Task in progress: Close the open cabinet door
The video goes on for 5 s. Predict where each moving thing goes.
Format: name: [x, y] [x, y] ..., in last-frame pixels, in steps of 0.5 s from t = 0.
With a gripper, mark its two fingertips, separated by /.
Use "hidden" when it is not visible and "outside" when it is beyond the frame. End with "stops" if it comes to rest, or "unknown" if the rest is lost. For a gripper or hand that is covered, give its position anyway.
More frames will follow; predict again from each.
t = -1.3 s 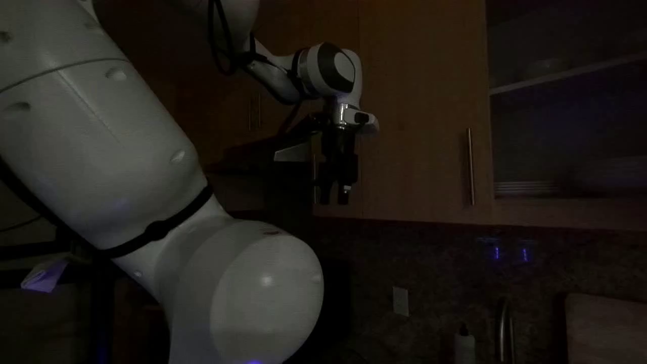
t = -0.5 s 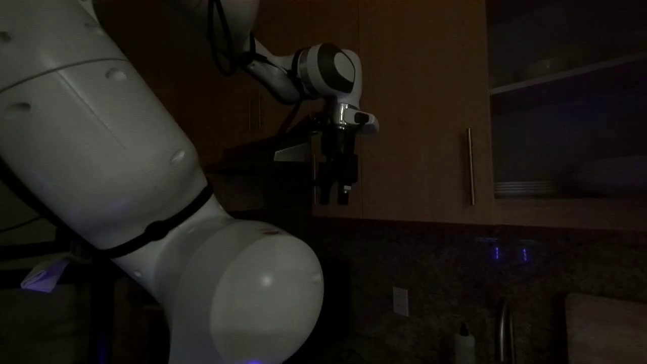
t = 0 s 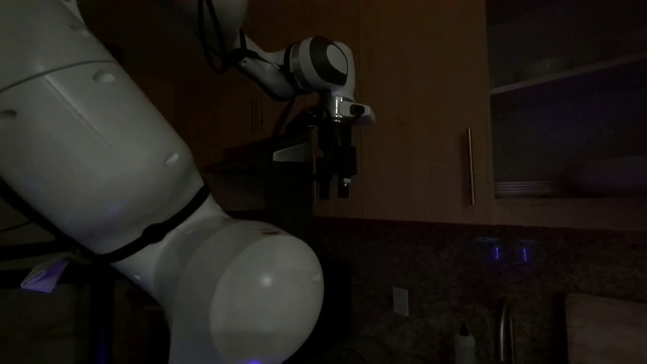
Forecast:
gripper: [343, 198]/[326, 200] [345, 163]/[326, 176] [384, 87]/[359, 111] [396, 75]/[369, 100] [403, 65]/[376, 91] [459, 11]/[433, 46] outside/[491, 17] outside/[495, 12] outside/[495, 12] outside/[497, 9] outside

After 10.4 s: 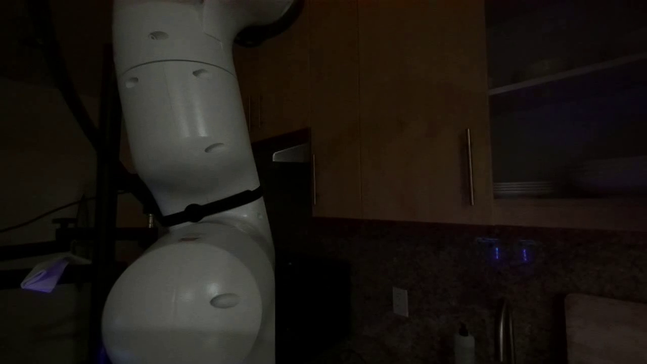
wooden cabinet door with metal handle: hidden hidden hidden hidden hidden hidden [599, 121] [574, 118] stops
gripper: outside outside outside outside outside outside outside [507, 31]/[506, 31] [500, 47]/[500, 47] [492, 69]/[492, 69] [500, 56]/[500, 56]

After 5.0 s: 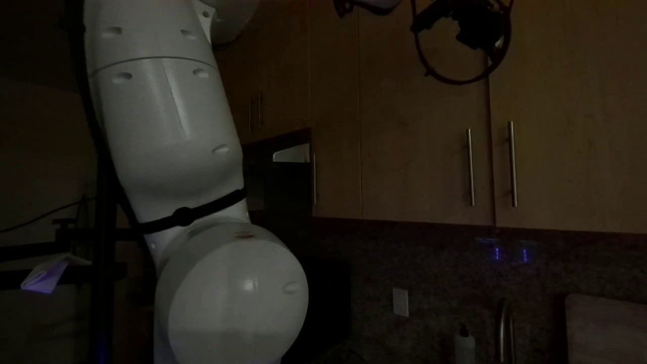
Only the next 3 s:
gripper: [500, 56]/[500, 56] [565, 11]/[565, 12] [548, 69]/[548, 70] [514, 89]/[513, 89] [495, 125]/[494, 126] [495, 135]/[495, 135] [502, 116]/[501, 116]

